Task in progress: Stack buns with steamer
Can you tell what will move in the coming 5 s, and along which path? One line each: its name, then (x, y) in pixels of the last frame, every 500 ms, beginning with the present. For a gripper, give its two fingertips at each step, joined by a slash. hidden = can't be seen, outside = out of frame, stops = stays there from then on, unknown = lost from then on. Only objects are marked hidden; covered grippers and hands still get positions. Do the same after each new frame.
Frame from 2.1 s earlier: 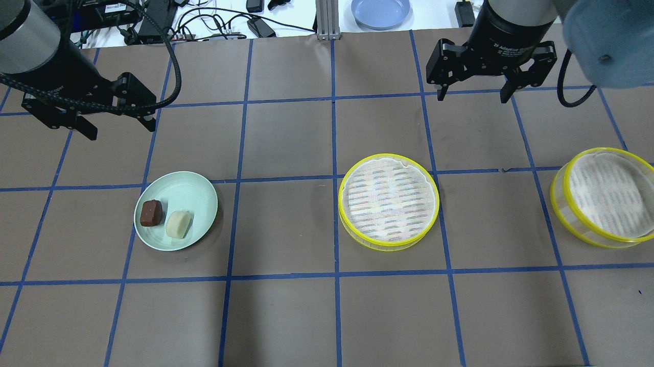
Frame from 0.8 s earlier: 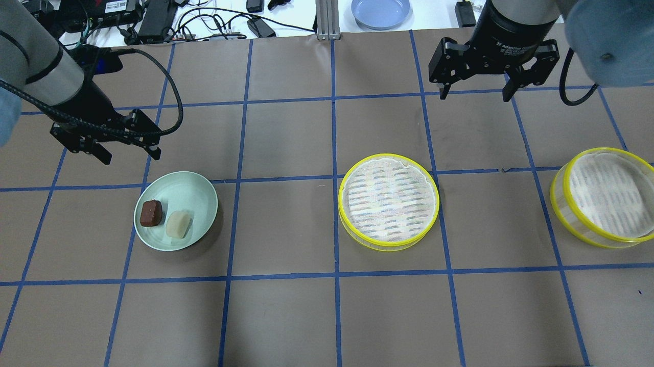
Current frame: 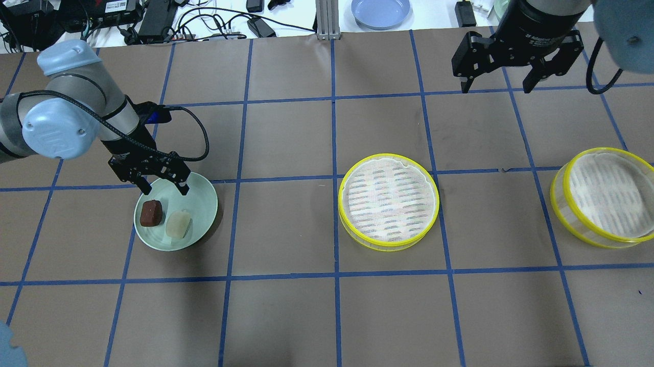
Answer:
white bun: (178, 224) (178, 224) (178, 224) (178, 220) (180, 200) (211, 173) (268, 145) (310, 162) (351, 179) (368, 185) (367, 184)
brown bun: (151, 213) (151, 213) (152, 214) (155, 214) (165, 210) stops
yellow-rimmed steamer tray: (606, 198) (606, 198) (606, 198) (606, 197) (608, 195) (609, 188) (606, 178) (565, 169) (525, 159) (491, 159) (463, 167)
robot's left gripper: (151, 193)/(186, 193) (165, 211)/(197, 211) (168, 219)/(197, 219) (171, 222)/(191, 222) (180, 208)/(185, 208) (198, 162)/(202, 162) (272, 139)/(275, 138) (341, 159)/(344, 158) (358, 184)/(362, 182) (346, 191)/(376, 175) (339, 189)/(374, 172)
robot's right gripper: (468, 88)/(525, 88) (547, 90)/(599, 87) (610, 114)/(651, 103) (629, 150)/outside (631, 162)/(645, 152) (638, 160)/(640, 159) (650, 149)/(652, 148) (604, 135)/(607, 133) (566, 133)/(570, 132) (538, 139)/(542, 138) (513, 145)/(517, 145)

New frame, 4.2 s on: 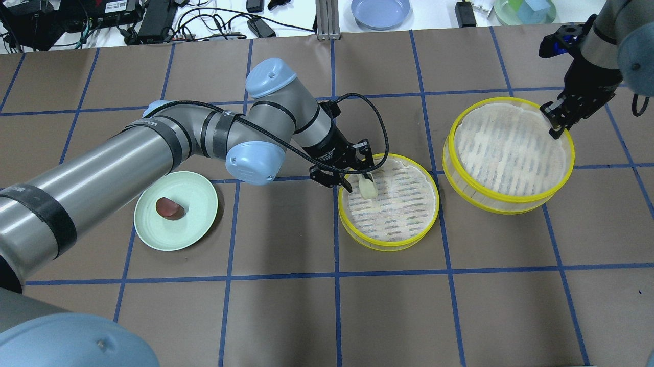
brown bun: (170, 208) (170, 208) (170, 208) (170, 208) (170, 208) (170, 208) (170, 208) (173, 208) (174, 209) (180, 180) (199, 152)
yellow-rimmed steamer tray: (508, 155) (479, 162) (451, 170) (422, 177) (397, 183) (392, 186) (393, 189) (393, 190) stops
robot's left gripper: (354, 188)/(369, 181) (342, 190)/(376, 173) (331, 185)/(365, 168) (254, 155)/(291, 143) (166, 164)/(205, 159) (148, 189)/(184, 190) (158, 198)/(190, 203) (159, 206)/(190, 211) (170, 209)/(184, 211) (178, 187)/(185, 187) (195, 148)/(201, 147)
robot's right gripper: (555, 134)/(559, 133) (526, 143)/(530, 142) (504, 147)/(508, 146) (471, 164)/(475, 163) (443, 170)/(447, 169) (440, 174)/(443, 173) (439, 176)/(443, 175) (440, 177)/(443, 176) (439, 178)/(443, 177) stops

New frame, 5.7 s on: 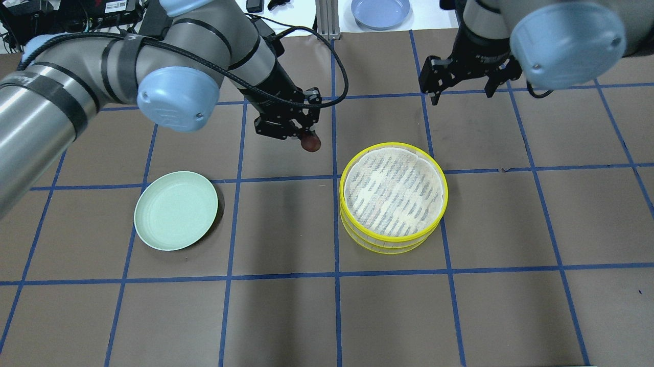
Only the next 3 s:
brown bun: (311, 142) (359, 169) (372, 182) (364, 186) (357, 192) stops
robot's left gripper: (305, 142)/(312, 139) (359, 174)/(365, 170) (366, 183)/(377, 178) (343, 181)/(381, 164) (301, 149)/(340, 130) (199, 116)/(245, 107) (119, 111)/(172, 110)
robot's right gripper: (436, 100)/(486, 93) (452, 77)/(514, 75) (453, 83)/(515, 81) (451, 86)/(512, 84) stops

